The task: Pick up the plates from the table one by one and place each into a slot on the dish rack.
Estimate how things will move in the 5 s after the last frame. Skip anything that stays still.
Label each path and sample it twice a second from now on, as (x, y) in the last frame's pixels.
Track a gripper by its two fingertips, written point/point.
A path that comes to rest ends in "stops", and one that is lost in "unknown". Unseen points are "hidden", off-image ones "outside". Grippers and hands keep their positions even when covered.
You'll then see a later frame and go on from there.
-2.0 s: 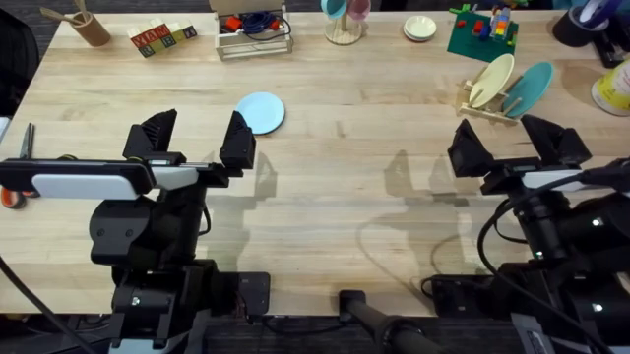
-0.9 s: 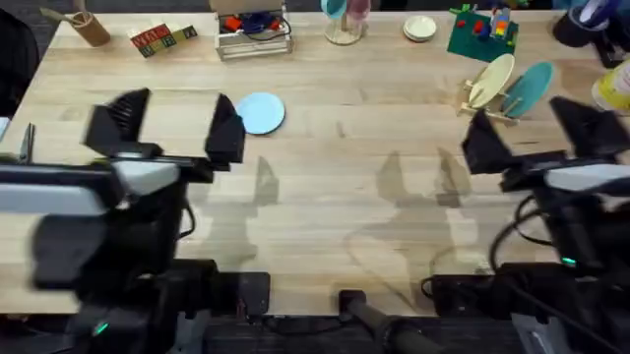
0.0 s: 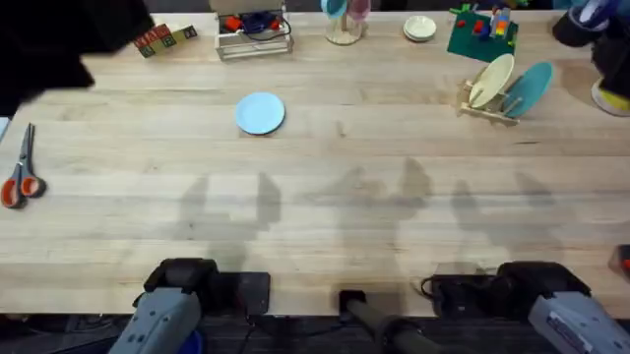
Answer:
robot's left gripper: outside (64, 2)/outside (80, 5)/outside (127, 7)/(127, 7) (161, 8)/(161, 8) (182, 8)/(183, 8) (205, 44)/(205, 44) (222, 65)/(222, 65) (231, 79)/(231, 79) (244, 92)/(244, 92) (259, 102)/(259, 102)
robot's right gripper: (609, 42)/outside (581, 27)/outside (572, 29)/outside stops

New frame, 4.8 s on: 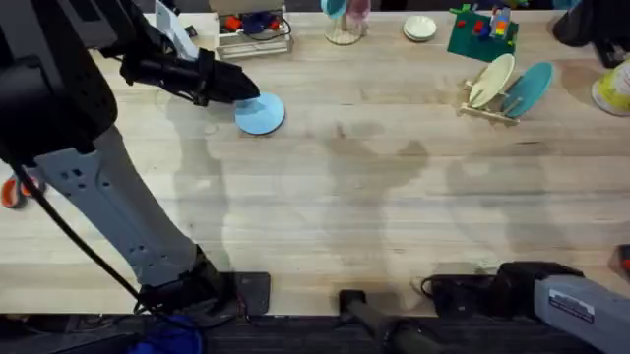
robot's left gripper: (256, 90)/(256, 90) (261, 102)/(261, 102) (260, 103)/(260, 103) (250, 85)/(250, 85) (228, 91)/(228, 91) (232, 95)/(232, 95) (248, 114)/(248, 114) stops
robot's right gripper: (572, 28)/outside (572, 28)/outside (572, 28)/outside (572, 28)/outside (572, 28)/outside (572, 28)/outside (572, 28)/outside (572, 28)/outside (537, 26)/(610, 21) (447, 32)/(495, 47) (357, 54)/(399, 58)

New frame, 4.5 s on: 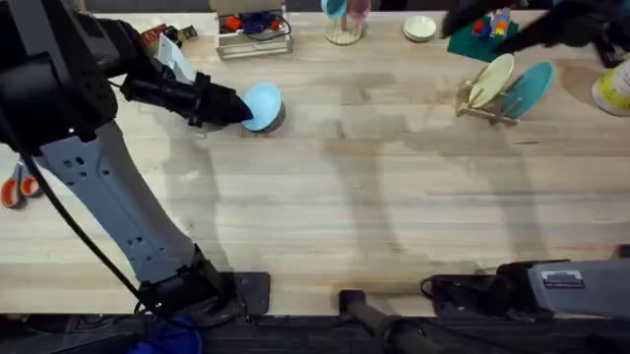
light blue plate: (260, 107) (260, 107) (260, 107) (260, 107) (260, 107) (260, 107) (260, 106) (265, 108) (270, 111) (276, 113) (331, 101)
robot's left gripper: (249, 113)/(249, 113) (249, 113)/(249, 113) (249, 113)/(249, 113) (249, 113)/(249, 113) (249, 113)/(249, 113) (249, 113)/(249, 113) (249, 113)/(250, 113) (249, 113)/(250, 113) (249, 113)/(249, 113) (233, 113)/(233, 113) (203, 103)/(203, 103)
robot's right gripper: (447, 32)/(495, 47) (357, 54)/(399, 58) (314, 77)/(353, 79) (287, 80)/(324, 83) (267, 92)/(303, 96) (250, 92)/(286, 101) (250, 94)/(286, 108) (265, 102)/(273, 105) (267, 102)/(267, 102) (285, 110)/(285, 110) (336, 105)/(337, 105)

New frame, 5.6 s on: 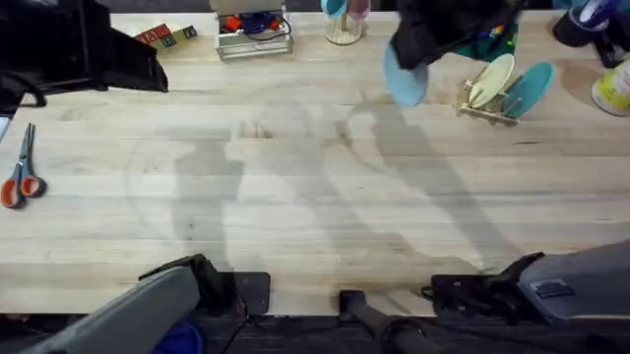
light blue plate: (406, 72) (453, 46) (500, 32) (563, 32) (587, 39) (589, 44) (590, 50) (590, 53) (590, 53) (589, 54) (579, 57)
robot's left gripper: (160, 81)/(160, 81) (145, 79)/(145, 79) (88, 63)/(164, 56) (88, 63)/(165, 56) (98, 67)/(169, 58) (108, 67)/(175, 57) stops
robot's right gripper: (416, 62)/(416, 62) (482, 22)/(482, 22) (521, 12)/(522, 12) (592, 19)/(592, 19) (626, 29)/(627, 29) outside (615, 44)/(615, 44) (606, 46)/(606, 46) (604, 47)/(604, 47) (605, 47)/(605, 47) (596, 50)/(597, 50)

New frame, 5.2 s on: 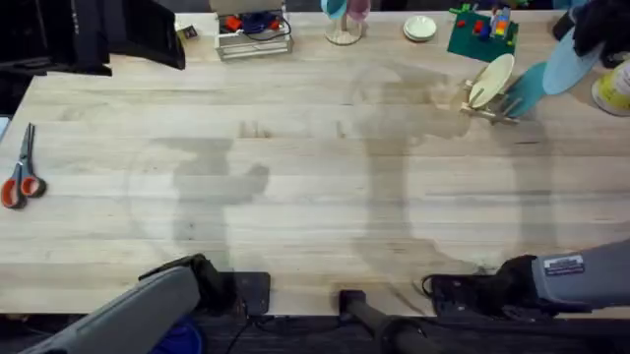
light blue plate: (573, 59) (562, 53) (543, 64) (531, 72) (530, 72) (529, 77) (524, 83) (522, 87) (519, 88) stops
robot's right gripper: (591, 50)/(592, 50) (579, 45)/(579, 45) (559, 55)/(559, 55) (542, 66)/(542, 66) (545, 64)/(545, 64) (546, 65)/(546, 65) (536, 74)/(537, 74) (531, 75)/(541, 76) (529, 82)/(553, 84) (561, 15)/outside outside

